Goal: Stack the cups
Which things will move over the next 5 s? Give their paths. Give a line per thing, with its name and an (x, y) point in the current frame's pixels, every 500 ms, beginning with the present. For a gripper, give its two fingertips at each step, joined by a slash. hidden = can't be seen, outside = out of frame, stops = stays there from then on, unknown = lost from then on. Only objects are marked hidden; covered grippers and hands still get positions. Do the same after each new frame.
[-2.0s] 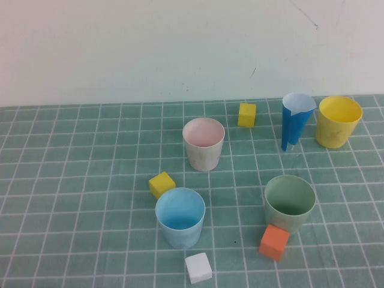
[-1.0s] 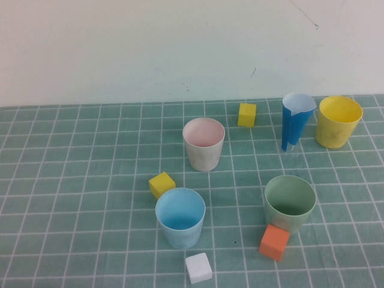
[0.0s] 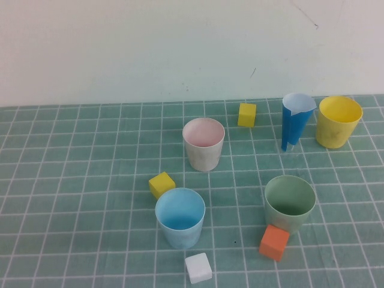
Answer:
pink cup: (203, 144) (203, 144) (203, 144) (203, 144) (203, 144) (203, 144) (190, 141) (179, 98) (167, 187) (172, 198) (177, 210)
robot's left gripper: outside outside outside (112, 170)/(119, 174) (148, 148)/(176, 161) (177, 113)/(203, 122) (178, 137)/(180, 137) (167, 92)/(168, 92) (155, 176)/(156, 177) (164, 180)/(174, 187) (151, 120)/(154, 122)

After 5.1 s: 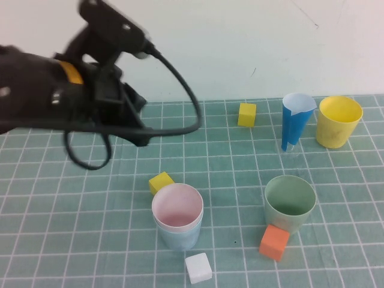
green cup: (290, 204) (290, 204) (290, 204) (312, 112) (330, 74) (340, 108) (342, 115) (351, 109) (354, 91) (356, 73) (320, 92)
yellow cup: (339, 122) (339, 122) (339, 122) (339, 122) (338, 123) (336, 124) (339, 123) (345, 115) (348, 97) (350, 78) (316, 98)
robot's left gripper: (136, 103)/(139, 105) (70, 161)/(73, 163) (76, 170)/(79, 172) (77, 168)/(79, 170) (77, 165)/(80, 167) (86, 166)/(89, 168) (88, 167)/(90, 169) stops
robot's right gripper: outside (315, 183)/(315, 183) (286, 191)/(291, 168) (284, 158)/(285, 157) (362, 44)/(364, 43) (350, 99)/(351, 98) (345, 111)/(363, 98) (339, 125)/(351, 118) (330, 130)/(344, 122) (343, 113)/(345, 112) (285, 39)/(286, 37)

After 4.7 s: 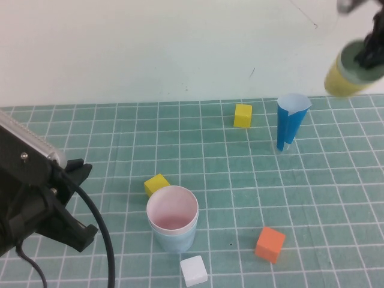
green cup: (357, 65) (296, 110) (235, 155) (174, 200) (172, 199) stops
yellow cup: (351, 71) (292, 116) (233, 162) (174, 208) (172, 207) stops
robot's left gripper: (87, 168)/(90, 169) (85, 175)/(88, 176) (82, 182)/(85, 184) (82, 182)/(85, 184) (82, 178)/(84, 180) (51, 160)/(54, 162) (5, 230)/(8, 231) (1, 257)/(5, 259) (1, 257)/(5, 259) (2, 271)/(5, 272) outside
robot's right gripper: (365, 64)/(366, 63) (214, 95)/(215, 93) (186, 165)/(187, 163) (183, 175)/(186, 165) (187, 145)/(190, 135) (311, 1)/(311, 1) outside outside outside outside outside

